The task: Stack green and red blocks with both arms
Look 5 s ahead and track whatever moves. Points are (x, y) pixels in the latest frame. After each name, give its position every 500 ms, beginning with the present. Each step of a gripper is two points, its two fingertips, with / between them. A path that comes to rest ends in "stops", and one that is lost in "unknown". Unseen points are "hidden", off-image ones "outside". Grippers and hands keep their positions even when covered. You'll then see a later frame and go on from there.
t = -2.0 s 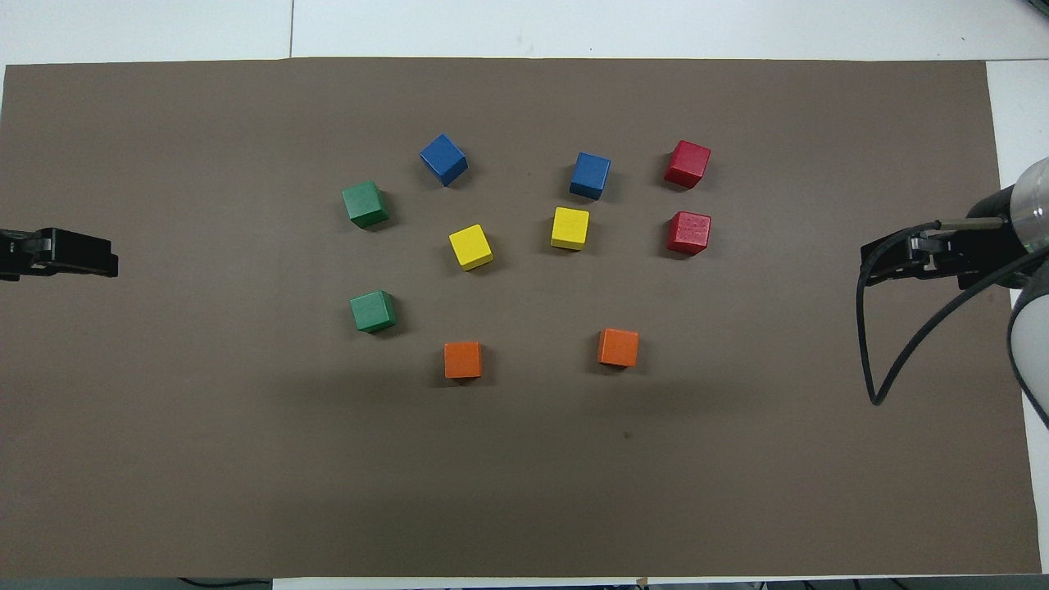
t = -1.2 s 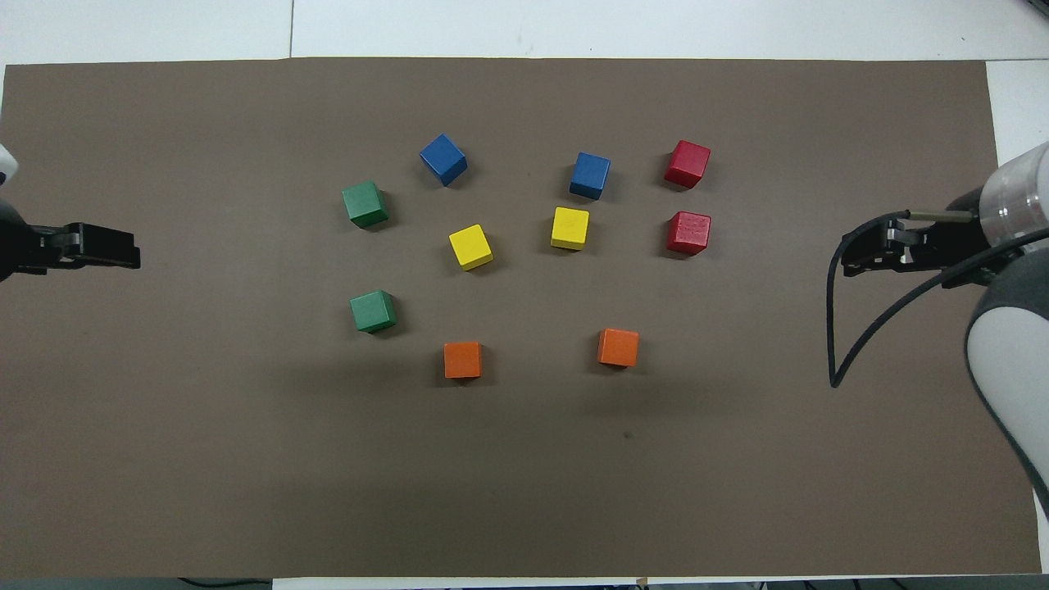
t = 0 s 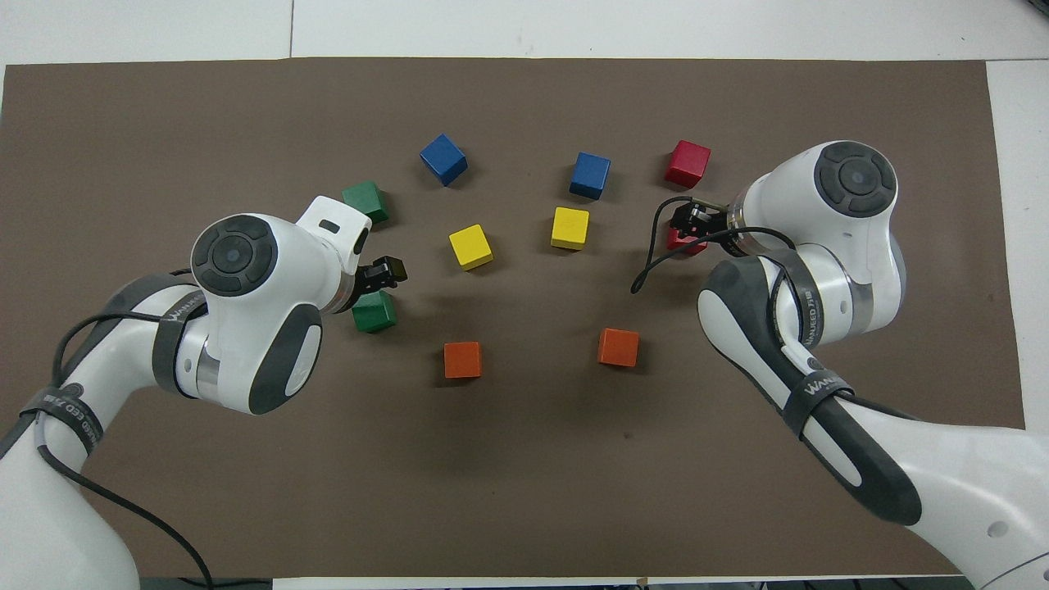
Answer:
green block: (372, 311) (377, 311) (290, 282) (213, 257) (193, 247) (203, 249) stops
green block: (364, 203) (364, 203) (364, 203) (364, 203) (364, 203) (364, 203) (364, 203) (364, 203) (317, 207) (226, 214) (157, 235)
red block: (688, 233) (688, 233) (688, 233) (691, 233) (736, 232) (808, 234) (808, 241) hidden hidden (808, 241) (808, 241)
robot's left gripper: (388, 277)/(332, 298) (403, 295)/(349, 313) (358, 290)/(324, 300) (189, 250)/(153, 256) (217, 246)/(184, 251) (223, 219)/(165, 226) (368, 146)/(313, 173) (382, 163)/(331, 188) (385, 201)/(350, 216) (261, 214)/(222, 220) (173, 242)/(136, 244)
robot's right gripper: (739, 255)/(685, 232) (715, 256)/(662, 235) (708, 250)/(660, 231) (697, 244)/(668, 232) (738, 243)/(706, 236) (829, 247)/(796, 245) (829, 252)/(786, 250) (819, 206)/(753, 202) (738, 186)/(679, 175) (716, 164)/(659, 152) (713, 159)/(660, 148)

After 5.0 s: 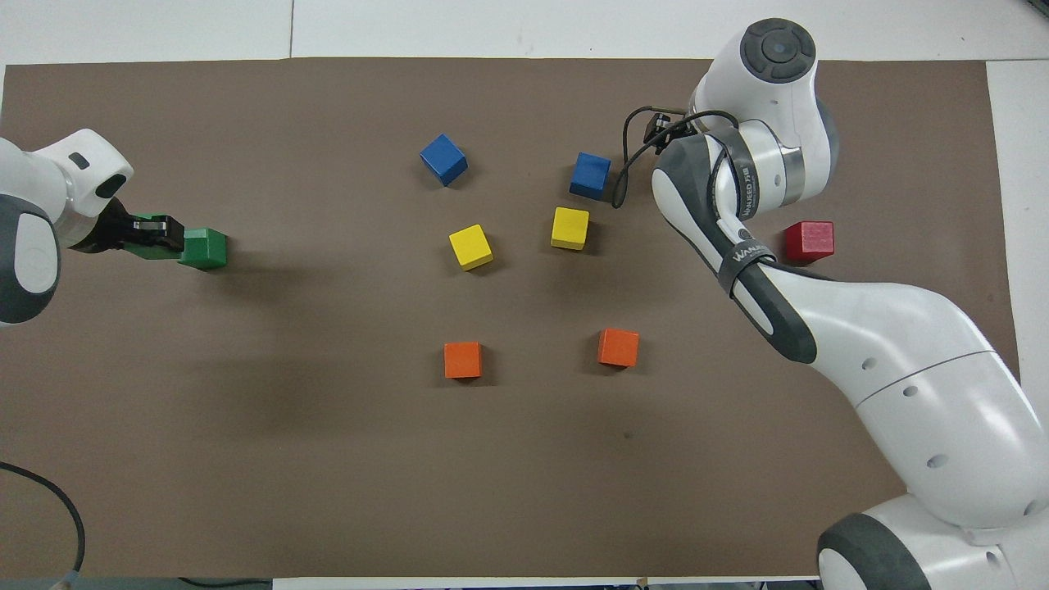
green block: (152, 236) (172, 233) (179, 238) stops
robot's left gripper: (176, 242)/(139, 243) (194, 235)/(160, 239) (200, 240)/(166, 244) (197, 239)/(164, 244) (197, 239)/(163, 243) (204, 235)/(149, 242) (184, 231)/(120, 237) (84, 262)/outside (64, 278)/outside (55, 286)/outside (97, 275)/(10, 278)
robot's right gripper: (713, 159)/(661, 148) (702, 163)/(671, 156) (765, 166)/(729, 163) (849, 212)/(812, 212) (833, 219)/(799, 222) (836, 220)/(801, 223) (836, 222)/(801, 224) (844, 221)/(795, 223) (865, 215)/(802, 218) (949, 247)/(867, 252) (970, 287)/(881, 294)

